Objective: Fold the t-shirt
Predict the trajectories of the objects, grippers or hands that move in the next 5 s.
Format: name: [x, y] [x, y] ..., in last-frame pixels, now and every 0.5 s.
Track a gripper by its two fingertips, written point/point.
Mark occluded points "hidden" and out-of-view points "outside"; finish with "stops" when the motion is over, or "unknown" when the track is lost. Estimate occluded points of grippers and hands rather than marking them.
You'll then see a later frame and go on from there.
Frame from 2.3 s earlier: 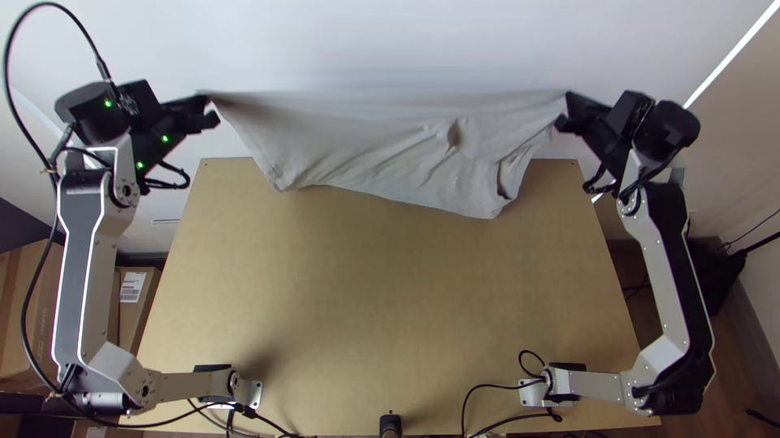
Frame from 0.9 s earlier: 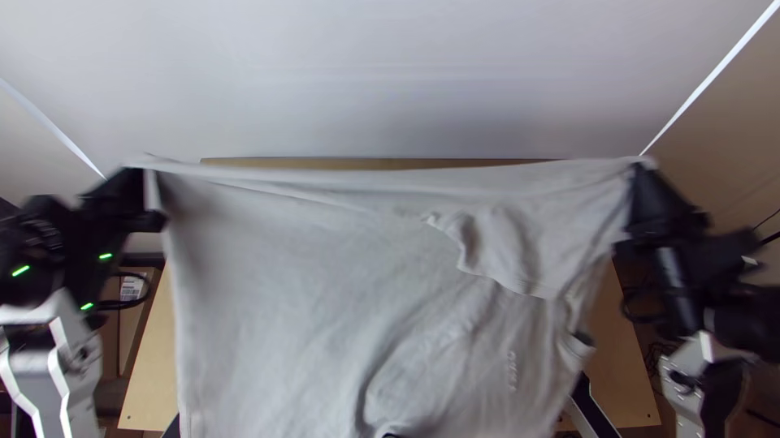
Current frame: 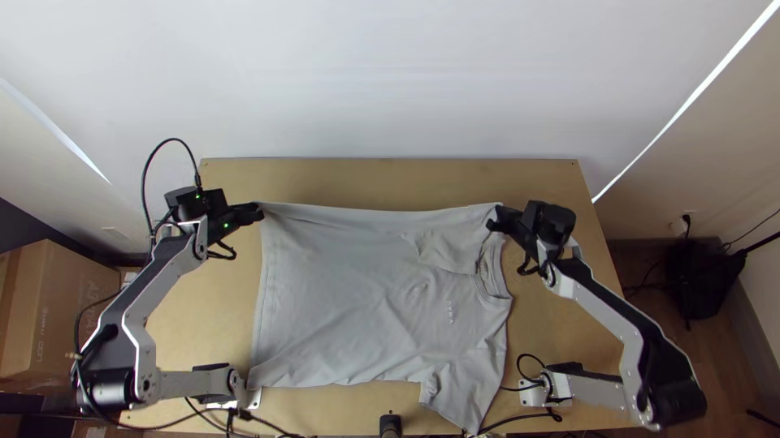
gray t-shirt: [388, 304] [388, 276] [388, 253] [388, 253] [388, 259] [389, 265] stops
robot's left gripper: [256, 206]/[260, 206] [264, 187]/[268, 186] [271, 167]/[271, 167] [262, 181]/[286, 175] [258, 199]/[282, 192] [272, 215]/[275, 214] [274, 223]/[274, 223] [254, 229]/[280, 225] [220, 221]/[246, 214] [210, 226]/[239, 222] [219, 236]/[248, 233]
robot's right gripper: [482, 203]/[510, 205] [475, 177]/[501, 182] [474, 154]/[499, 160] [477, 158]/[502, 169] [478, 169]/[504, 181] [476, 194]/[503, 205] [477, 214]/[504, 224] [484, 208]/[512, 218] [519, 211]/[550, 225] [507, 289]/[542, 298] [478, 329]/[511, 338]

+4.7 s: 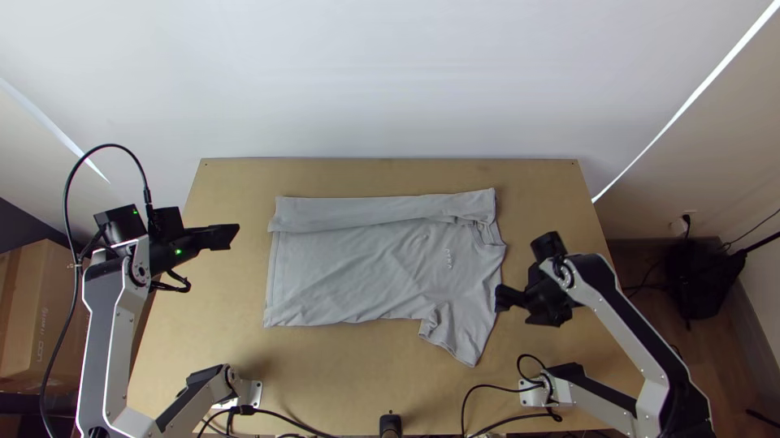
gray t-shirt: [389, 266] [389, 266] [389, 266] [389, 266] [389, 266] [390, 265] [390, 261] [387, 252] [384, 238] [383, 230] [383, 228]
robot's left gripper: [214, 230]/[244, 228] [222, 240]/[251, 237] [227, 248]/[256, 247] [234, 312]/[259, 328] [250, 319]/[272, 338] [269, 307]/[289, 327] [255, 301]/[276, 318] [263, 284]/[263, 284] [254, 239]/[278, 251] [256, 211]/[278, 218] [276, 212]/[276, 212]
robot's right gripper: [491, 309]/[525, 320] [473, 333]/[507, 340] [463, 342]/[497, 344] [463, 341]/[497, 343] [463, 340]/[497, 341] [468, 332]/[501, 335] [491, 318]/[524, 324] [486, 279]/[519, 282] [474, 235]/[507, 239] [469, 196]/[499, 201] [464, 193]/[491, 198]

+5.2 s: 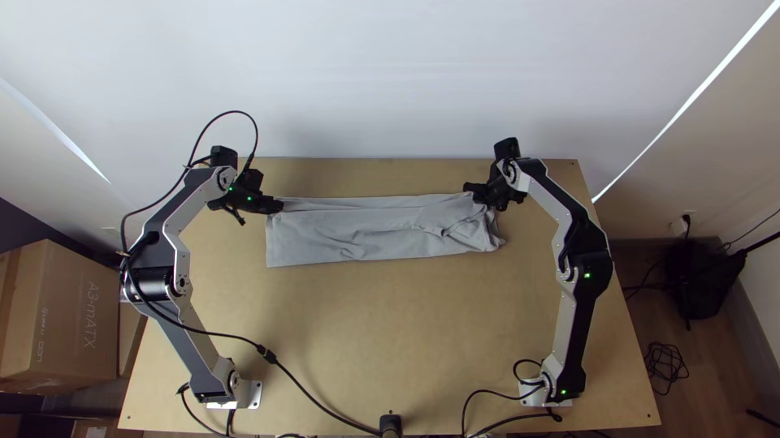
gray t-shirt: [383, 227] [383, 227] [383, 227] [383, 227] [380, 227] [354, 228] [328, 228] [345, 226] [371, 227] [386, 228] [390, 227]
robot's left gripper: [268, 210]/[291, 213] [259, 219]/[282, 221] [252, 231]/[272, 227] [270, 230]/[288, 223] [288, 227]/[308, 222] [244, 227]/[265, 220] [222, 224]/[247, 218] [273, 185]/[301, 187] [342, 187]/[370, 197] [399, 210]/[423, 231] [442, 193]/[465, 218]
robot's right gripper: [466, 197]/[493, 203] [489, 176]/[518, 186] [497, 149]/[507, 175] [502, 147]/[508, 176] [498, 148]/[505, 175] [504, 155]/[524, 174] [513, 169]/[541, 181] [512, 177]/[540, 189] [513, 185]/[542, 197] [513, 210]/[541, 222] [503, 228]/[532, 236]

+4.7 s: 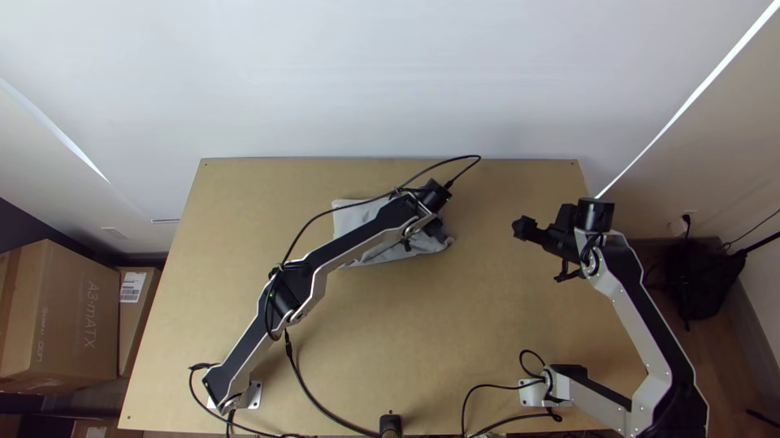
robot's left gripper: [417, 203]/[440, 226] [434, 183]/[458, 208] [342, 135]/[380, 150] [279, 125]/[319, 131] [276, 126]/[315, 131] [267, 125]/[307, 128] [257, 123]/[297, 126] [249, 122]/[289, 124] [237, 125]/[276, 125] stops
robot's right gripper: [510, 221]/[539, 232] [493, 226]/[521, 234] [419, 192]/[448, 193] [388, 203]/[417, 206] [420, 232]/[450, 237] [434, 207]/[462, 216] [420, 195]/[446, 206] [412, 183]/[437, 194] [412, 170]/[436, 182] [432, 180]/[455, 195] [424, 208]/[446, 219]

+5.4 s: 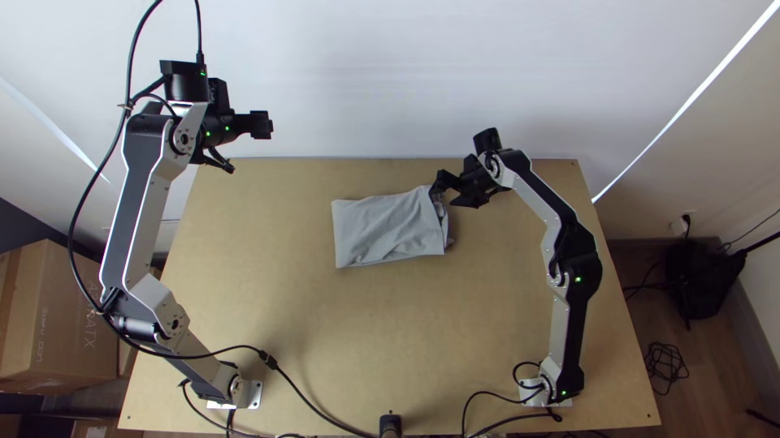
gray t-shirt: [391, 226] [391, 226] [391, 226] [416, 213] [491, 193] [531, 192] [553, 195] stops
robot's left gripper: [231, 123]/[271, 123] [230, 123]/[271, 123] [219, 123]/[260, 122] [211, 123]/[252, 121] [200, 124]/[241, 120] [186, 122]/[229, 118] [134, 110]/[184, 103] [100, 139]/[156, 133] [151, 226]/[198, 222] [209, 262]/[246, 261] [219, 266]/[254, 265]
robot's right gripper: [426, 190]/[450, 202] [416, 198]/[441, 208] [413, 207]/[437, 216] [434, 193]/[456, 206] [525, 180]/[540, 203] [603, 195]/[613, 223] [721, 91]/[752, 121] outside [650, 259]/[715, 264] [559, 254]/[597, 257] [547, 260]/[581, 264]

